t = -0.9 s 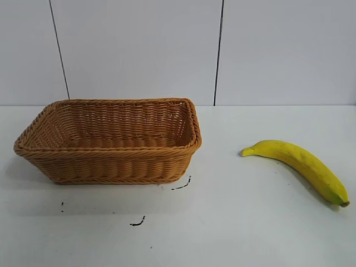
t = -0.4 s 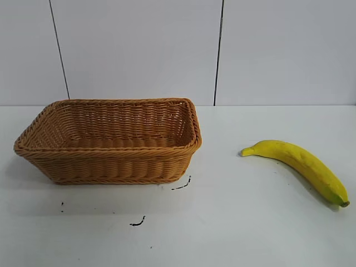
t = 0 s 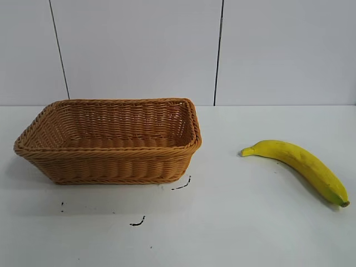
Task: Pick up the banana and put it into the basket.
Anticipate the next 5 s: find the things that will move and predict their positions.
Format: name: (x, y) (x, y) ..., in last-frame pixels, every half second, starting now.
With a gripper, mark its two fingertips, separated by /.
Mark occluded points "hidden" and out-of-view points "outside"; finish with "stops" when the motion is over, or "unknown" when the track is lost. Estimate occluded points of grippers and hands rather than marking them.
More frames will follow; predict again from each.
yellow banana: (301, 164) (301, 164) (301, 164) (301, 164) (301, 164) (301, 164) (301, 166) (274, 88) (205, 53) (116, 78) (116, 116)
black robot gripper: outside outside (337, 82)/(355, 66) (301, 109)/(341, 93) (286, 155)/(323, 139) (284, 181)/(317, 166) (298, 177)/(312, 169) (271, 99)/(286, 91) (204, 65)/(218, 56) (122, 92)/(131, 83) (118, 127)/(127, 118)

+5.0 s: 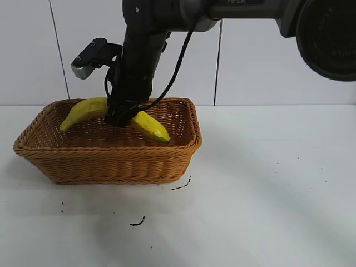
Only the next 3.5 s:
yellow banana: (116, 116) (116, 134) (113, 139) stops
black robot gripper: (118, 127)/(127, 118) (113, 132)/(129, 117) (126, 77)/(167, 63) (229, 72)/(271, 67) (275, 62)/(319, 60) (318, 42)/(355, 40) outside outside

